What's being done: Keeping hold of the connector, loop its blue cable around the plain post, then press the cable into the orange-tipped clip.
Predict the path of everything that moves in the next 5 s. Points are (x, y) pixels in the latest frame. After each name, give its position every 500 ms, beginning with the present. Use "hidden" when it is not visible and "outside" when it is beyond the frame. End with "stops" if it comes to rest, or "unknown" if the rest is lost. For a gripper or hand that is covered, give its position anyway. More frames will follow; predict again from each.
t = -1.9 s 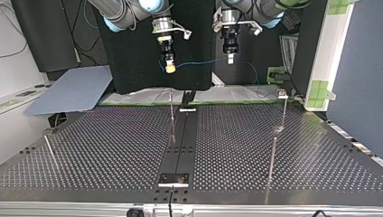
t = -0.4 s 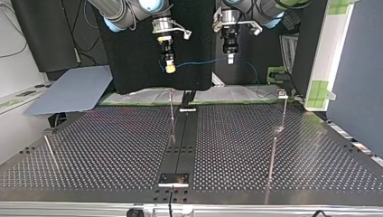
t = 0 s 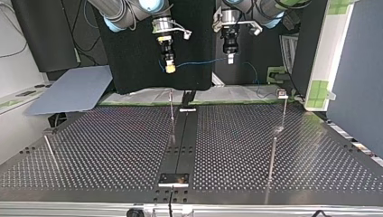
blue cable with connector: (219, 59) (219, 59) (219, 59) (220, 59) (220, 56) (223, 49) (224, 59) (226, 69) (226, 82) (226, 97) (226, 110)
robot's left gripper: (231, 63) (231, 63) (231, 63) (231, 63) (231, 62) (239, 51) (242, 47) (244, 69) (250, 90) (260, 108) (276, 124)
robot's right gripper: (171, 69) (171, 69) (171, 69) (174, 67) (176, 60) (176, 60) (179, 59) (183, 66) (176, 90) (168, 102) (161, 110)

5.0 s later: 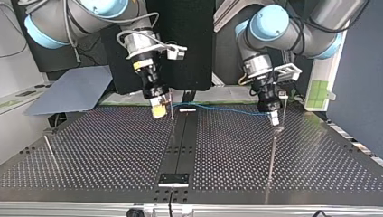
blue cable with connector: (226, 110) (229, 115) (232, 126) (235, 137) (242, 142) (242, 146) (244, 145) (245, 143) (245, 144) (245, 140) (245, 137)
robot's left gripper: (276, 124) (288, 140) (304, 152) (304, 157) (314, 161) (297, 155) (287, 139) (281, 137) (283, 140) (274, 135) (273, 135)
robot's right gripper: (161, 110) (155, 106) (155, 115) (160, 134) (167, 139) (171, 140) (177, 129) (178, 119) (181, 112) (183, 106) (189, 96)

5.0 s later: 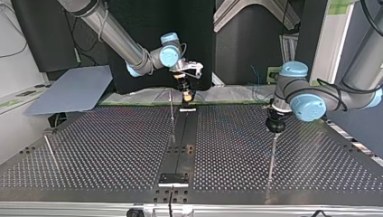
blue cable with connector: (245, 137) (244, 134) (243, 131) (242, 125) (240, 123) (239, 122) (239, 120) stops
robot's right gripper: (189, 96) (187, 90) (184, 84) (177, 68) (172, 69) (168, 71) (159, 69) (156, 66) (146, 72) (144, 79) (147, 74)

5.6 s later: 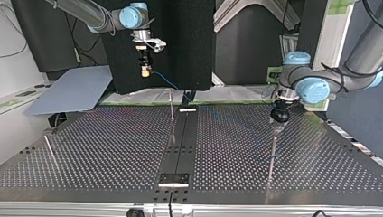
robot's left gripper: (278, 126) (289, 129) (290, 136) (293, 136) (281, 127) (295, 135) (313, 151) (311, 162) (321, 174) (309, 159) (296, 145)

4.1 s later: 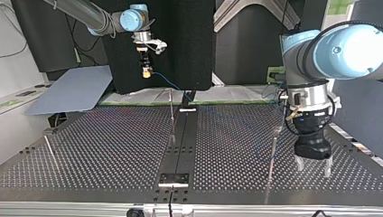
robot's left gripper: (317, 172) (309, 156) (292, 142) (290, 128) (283, 118) (283, 125) (284, 128) (283, 127) (262, 128) (236, 131) (230, 127)

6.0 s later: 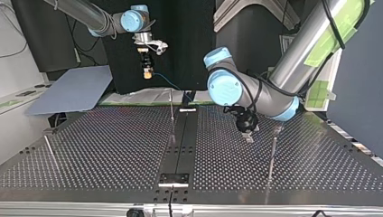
robot's left gripper: (253, 136) (249, 143) (253, 143) (259, 140) (255, 133) (243, 124) (237, 120) (218, 119) (212, 114) (211, 109) (205, 103)

